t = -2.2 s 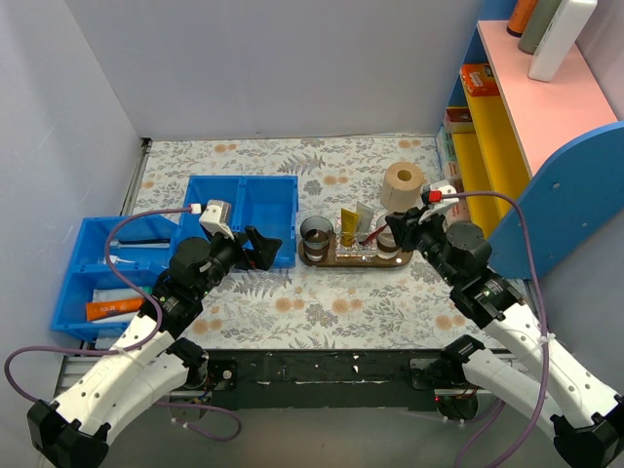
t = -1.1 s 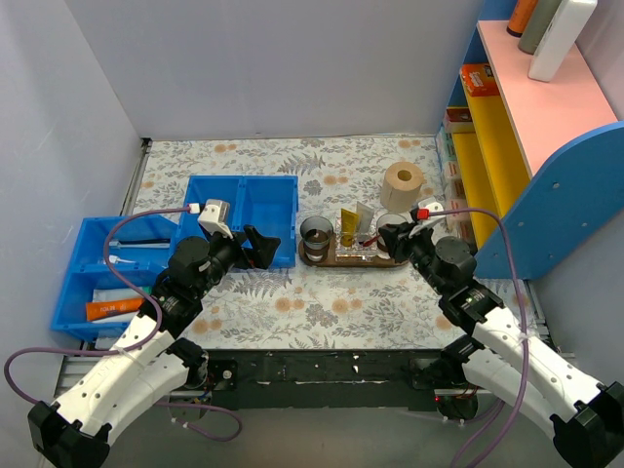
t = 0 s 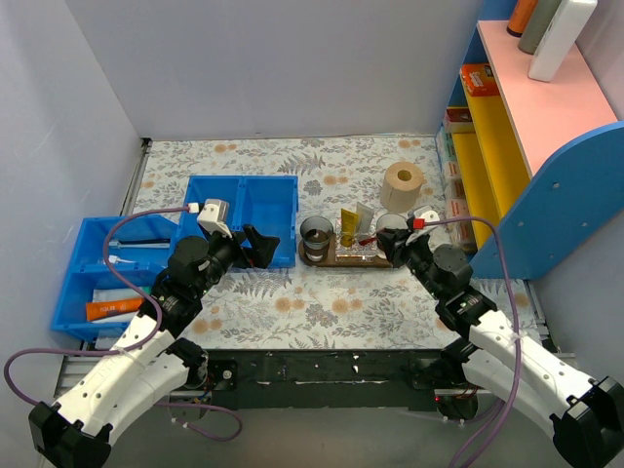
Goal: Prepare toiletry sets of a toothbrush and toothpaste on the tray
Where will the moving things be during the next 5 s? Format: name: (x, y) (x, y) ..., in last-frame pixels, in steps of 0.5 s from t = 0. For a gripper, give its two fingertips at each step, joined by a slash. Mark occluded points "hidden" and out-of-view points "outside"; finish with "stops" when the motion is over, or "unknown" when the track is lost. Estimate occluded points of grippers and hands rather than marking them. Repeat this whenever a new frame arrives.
robot's left gripper: (248, 233)/(278, 237) (249, 233)/(279, 238) (249, 233)/(279, 238) (249, 233)/(279, 238) (249, 233)/(278, 238) (239, 235)/(271, 234) (191, 213)/(219, 193) (150, 233)/(165, 204) (124, 246)/(128, 230) (135, 239)/(137, 231) (145, 249)/(146, 242)
robot's right gripper: (379, 231)/(383, 229) (380, 234)/(383, 232) (380, 235)/(384, 233) (378, 240)/(388, 235) (374, 240)/(394, 231) (381, 220)/(403, 211) (417, 191)/(437, 188) (419, 190)/(430, 190) (428, 200)/(435, 201) stops

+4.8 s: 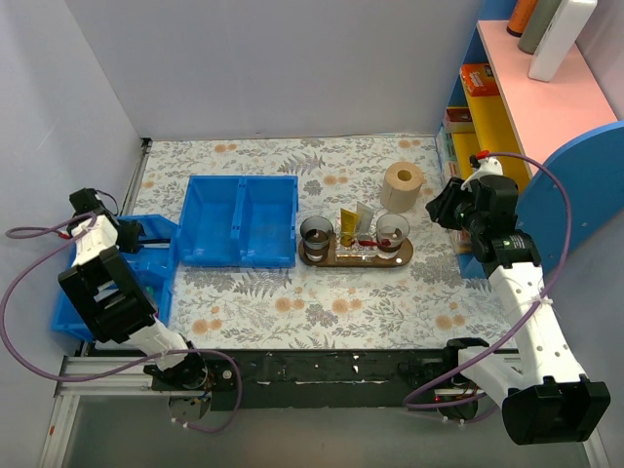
robot's left gripper: (141, 245)/(142, 237) (145, 252)/(146, 245) (146, 265)/(148, 257) (137, 273)/(140, 258) (136, 275)/(139, 255) (139, 268)/(140, 262) (136, 257)/(137, 256) (125, 245)/(125, 243) (141, 260)/(141, 248) (146, 264)/(146, 254) (150, 266)/(149, 255)

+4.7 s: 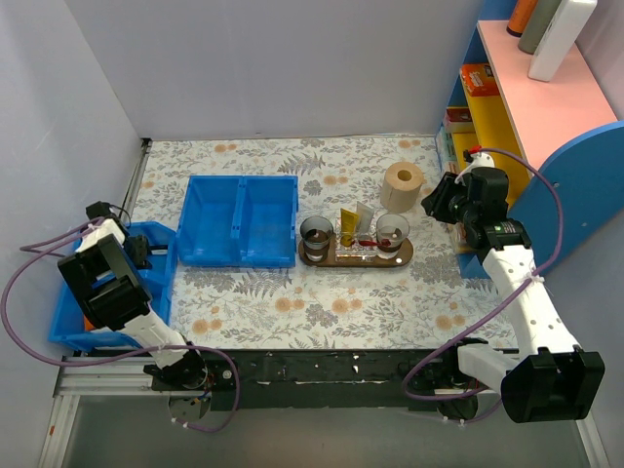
light blue toothbrush: (137, 253) (137, 253) (137, 254) (137, 256) (136, 259) (128, 248) (117, 233) (115, 216) (199, 164) (267, 165) (300, 214)
robot's left gripper: (149, 266)/(148, 256) (151, 265)/(149, 251) (149, 267)/(148, 257) (148, 270)/(148, 258) (148, 267)/(148, 261) (135, 253)/(135, 249) (122, 239)/(123, 235) (117, 219)/(119, 215) (194, 165)/(199, 164) (277, 174)/(281, 174) (297, 243)/(300, 245)
robot's right gripper: (424, 201)/(431, 202) (424, 201)/(430, 203) (422, 202)/(429, 203) (422, 201)/(429, 203) (422, 200)/(429, 202) (422, 200)/(429, 202) (422, 200)/(428, 202) (422, 200)/(429, 201) (426, 187)/(433, 188) (393, 166)/(402, 165) (353, 197)/(363, 189)

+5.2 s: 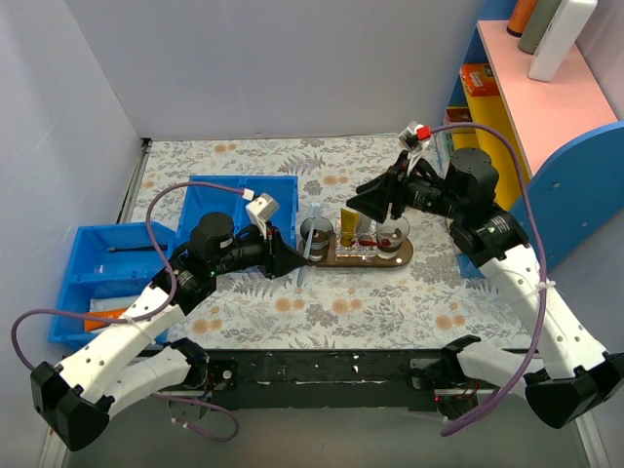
light blue toothbrush: (308, 244) (321, 261) (321, 270) (322, 272) (323, 273) (329, 267) (367, 235) (369, 225) (361, 226) (359, 230) (356, 232)
robot's left gripper: (305, 258)/(307, 260) (317, 274)/(318, 276) (317, 285)/(318, 287) (318, 286)/(319, 289) (319, 288)/(319, 290) (316, 272)/(322, 293) (274, 224)/(303, 231) (245, 224)/(279, 220) (239, 224)/(273, 217) stops
robot's right gripper: (346, 200)/(355, 190) (337, 224)/(343, 212) (330, 241)/(333, 230) (329, 247)/(329, 242) (328, 244)/(329, 239) (332, 239)/(333, 236) (380, 211)/(384, 209) (383, 204)/(388, 203) (364, 207)/(369, 205) (360, 210)/(365, 208) (355, 213)/(360, 211)

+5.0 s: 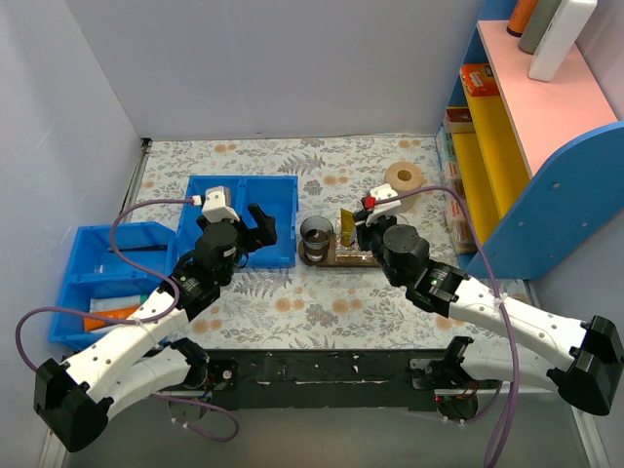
robot's right gripper: (355, 213)/(360, 211) (349, 219)/(354, 216) (349, 226)/(353, 223) (352, 226)/(357, 225) (352, 227)/(357, 225) (351, 229)/(355, 227) (350, 231)/(355, 229) (349, 232)/(354, 230) (346, 234)/(350, 232) (343, 238)/(347, 235) (342, 239)/(347, 237)

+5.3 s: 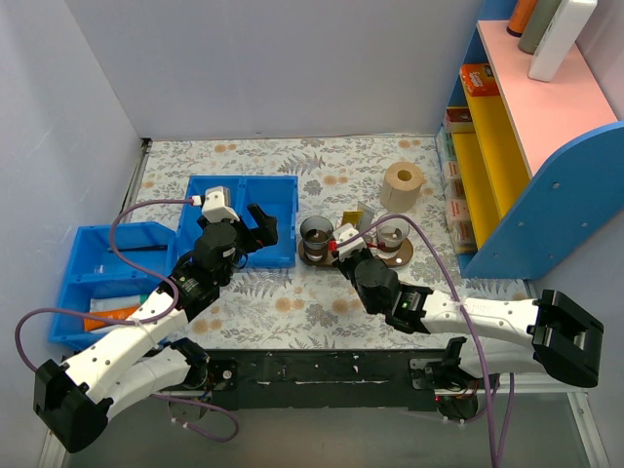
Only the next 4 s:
robot's left gripper: (241, 224)/(275, 217) (241, 224)/(275, 217) (241, 224)/(275, 217) (241, 224)/(275, 217) (240, 224)/(274, 216) (229, 221)/(261, 212) (210, 196)/(244, 189) (186, 199)/(221, 191) (187, 202)/(223, 192)
robot's right gripper: (342, 241)/(347, 238) (342, 244)/(350, 239) (339, 245)/(352, 237) (334, 246)/(358, 232) (332, 229)/(363, 213) (364, 210)/(396, 202) (393, 205)/(428, 200) (422, 207)/(460, 203) (420, 209)/(457, 205)

